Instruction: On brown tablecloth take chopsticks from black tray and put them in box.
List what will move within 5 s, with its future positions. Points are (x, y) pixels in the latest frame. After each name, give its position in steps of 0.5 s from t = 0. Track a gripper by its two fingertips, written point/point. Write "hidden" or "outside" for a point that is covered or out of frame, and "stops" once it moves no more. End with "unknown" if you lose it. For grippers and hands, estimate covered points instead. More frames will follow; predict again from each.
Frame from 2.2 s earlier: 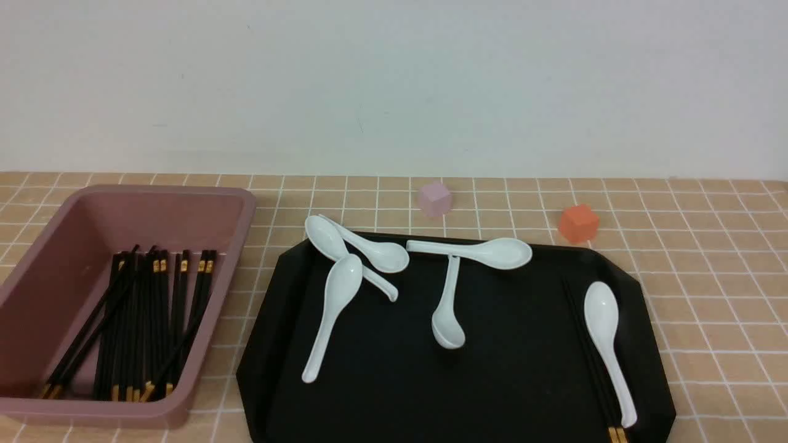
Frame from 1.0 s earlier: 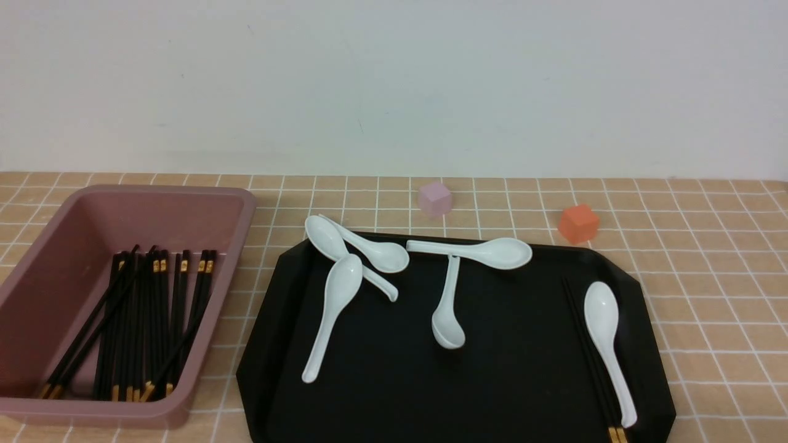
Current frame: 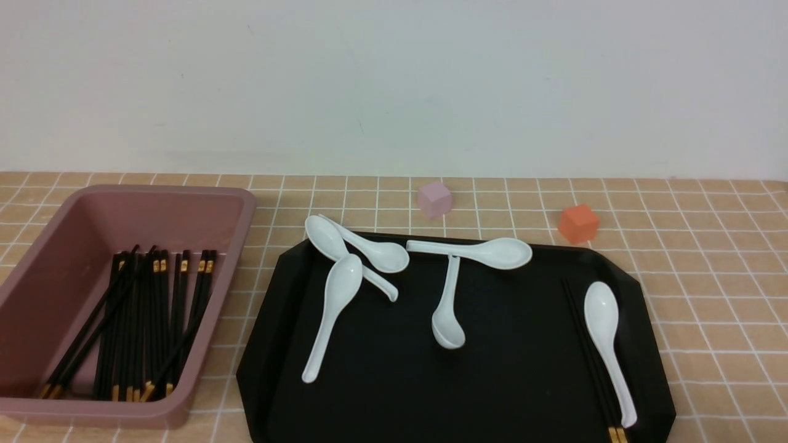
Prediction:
pair of black chopsticks with gold ends: (592, 361) (592, 361) (592, 361) (591, 361) (589, 361) (587, 361) (581, 362) (566, 366) (563, 370) (539, 292) (319, 226)
robot's right gripper: outside outside (632, 400)/(633, 400) (572, 398)/(603, 394) (561, 392)/(606, 387) (559, 394)/(603, 389) (571, 401)/(600, 395) (566, 403)/(582, 401) (568, 402)/(581, 400) (614, 374)/(629, 372) (274, 222)/(289, 224)

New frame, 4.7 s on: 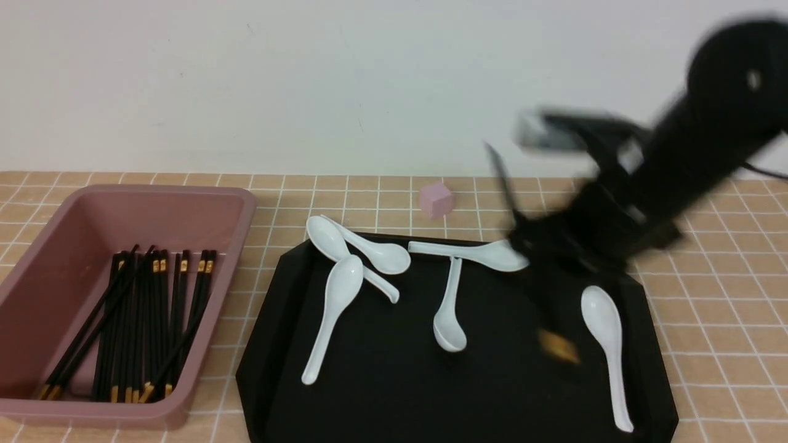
pair of black chopsticks with gold ends: (527, 252) (181, 209) (150, 251) (149, 275) (148, 299) (148, 317) stops
robot's right gripper: (539, 295)/(553, 295) (173, 249)/(189, 252) (138, 285)/(159, 287) (139, 257)/(178, 255) (430, 126)/(430, 126) outside (691, 389)/(692, 387) (683, 405)/(685, 403) (777, 427)/(781, 425) outside outside

